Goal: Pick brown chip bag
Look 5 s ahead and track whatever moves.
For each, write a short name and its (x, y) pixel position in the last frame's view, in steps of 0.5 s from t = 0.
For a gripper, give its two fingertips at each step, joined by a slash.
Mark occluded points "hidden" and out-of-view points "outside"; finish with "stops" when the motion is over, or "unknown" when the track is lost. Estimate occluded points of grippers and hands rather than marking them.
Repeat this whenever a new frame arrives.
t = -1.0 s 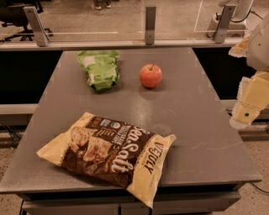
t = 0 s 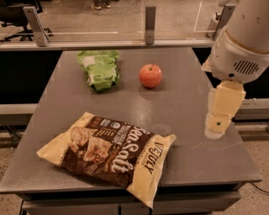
brown chip bag: (111, 154) (111, 154) (111, 154) (111, 154) (111, 154) (111, 153) (110, 152) (111, 150) (114, 145) (134, 125) (151, 96)
robot gripper: (203, 68)/(212, 135) (177, 80)/(193, 154) (160, 84)/(183, 166) (158, 88)/(183, 168) (152, 101)/(181, 174) (148, 117)/(176, 174) (150, 132)/(165, 161) (152, 139)/(157, 149) (154, 131)/(156, 140) (162, 94)/(166, 103) (166, 56)/(172, 67)

